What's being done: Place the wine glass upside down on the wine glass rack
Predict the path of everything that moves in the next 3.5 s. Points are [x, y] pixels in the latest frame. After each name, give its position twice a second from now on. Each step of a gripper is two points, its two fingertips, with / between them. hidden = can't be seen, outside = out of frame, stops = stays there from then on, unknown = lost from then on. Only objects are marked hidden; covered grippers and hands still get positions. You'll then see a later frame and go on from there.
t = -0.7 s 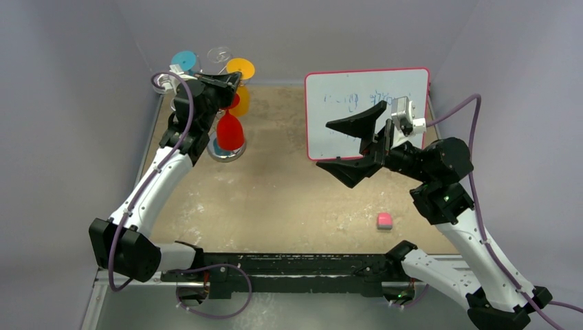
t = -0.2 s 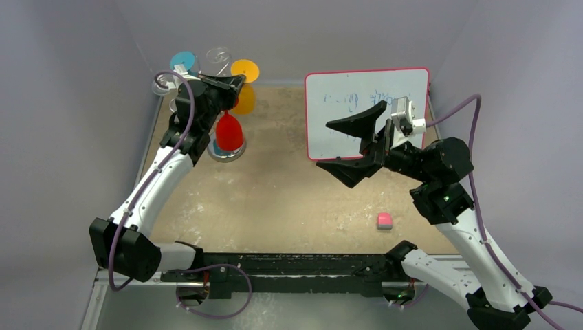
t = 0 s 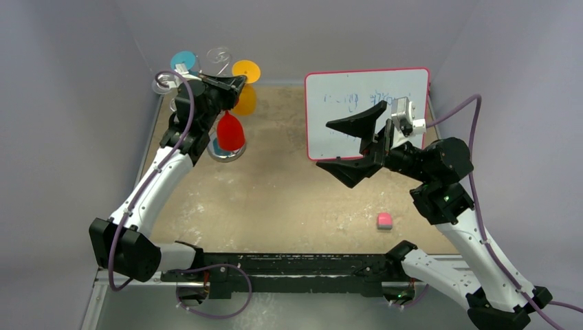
robot's left gripper: [244, 78]/[244, 77] [238, 74]/[238, 73] [231, 78]/[233, 73] [221, 78]/[225, 69] [202, 80]/[215, 63] [188, 107]/[209, 97] [201, 144]/[220, 139] [198, 147]/[218, 141]
robot's right gripper: [318, 159]/[327, 123] [320, 160]/[328, 123] [319, 160]/[329, 123] [319, 159]/[329, 122] [318, 147]/[333, 120] [331, 127]/[355, 119] [339, 136]/[363, 129] [337, 137]/[361, 130]

